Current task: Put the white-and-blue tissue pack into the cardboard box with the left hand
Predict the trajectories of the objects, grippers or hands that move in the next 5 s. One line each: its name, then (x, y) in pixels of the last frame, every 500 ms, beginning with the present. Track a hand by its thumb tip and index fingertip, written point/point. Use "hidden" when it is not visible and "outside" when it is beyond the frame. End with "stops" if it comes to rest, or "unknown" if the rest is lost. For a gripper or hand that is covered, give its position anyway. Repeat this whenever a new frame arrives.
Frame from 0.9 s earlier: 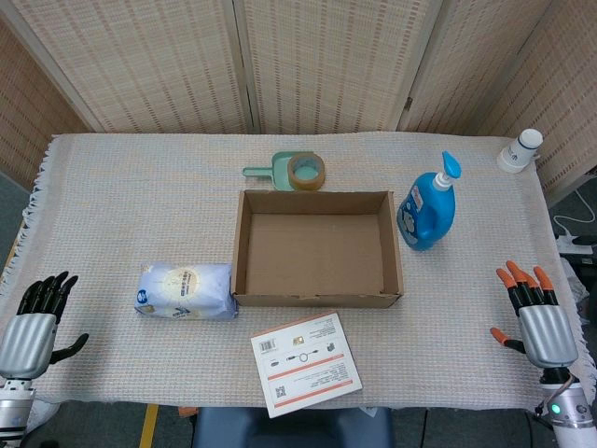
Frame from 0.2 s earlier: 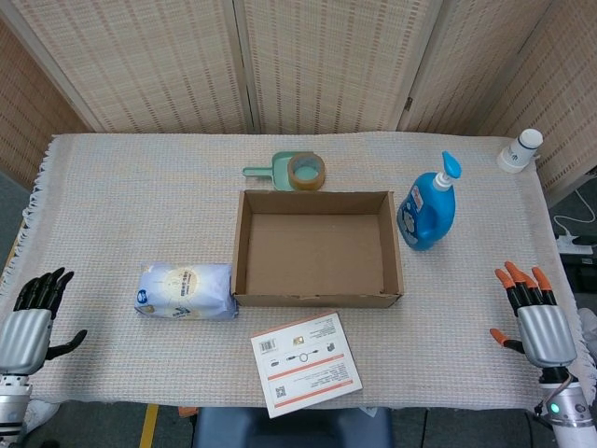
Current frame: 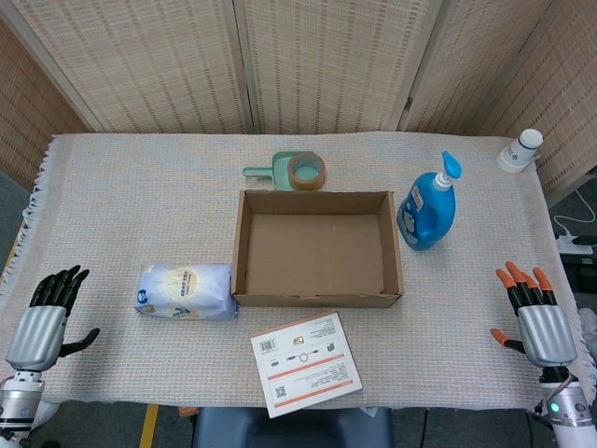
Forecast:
white-and-blue tissue pack: (186, 291) (186, 291) (186, 291) (186, 291) (186, 291) (186, 290) (169, 276) (145, 231) (236, 215) (299, 227) (326, 242)
left hand: (98, 330)/(88, 272) (131, 327)/(135, 268) (150, 324)/(160, 266) (165, 318)/(178, 262) (171, 313)/(185, 259) (173, 309)/(183, 263) (156, 297)/(163, 253) (126, 259)/(132, 209) (213, 243)/(220, 189) (276, 252)/(286, 200) (300, 263)/(312, 216)
right hand: (493, 330)/(498, 271) (493, 330)/(499, 271) (495, 328)/(503, 269) (497, 326)/(506, 267) (500, 324)/(510, 265) (501, 324)/(511, 265) (502, 325)/(511, 265) (502, 326)/(510, 267) (502, 328)/(511, 268) (508, 325)/(520, 264) (513, 325)/(526, 265)

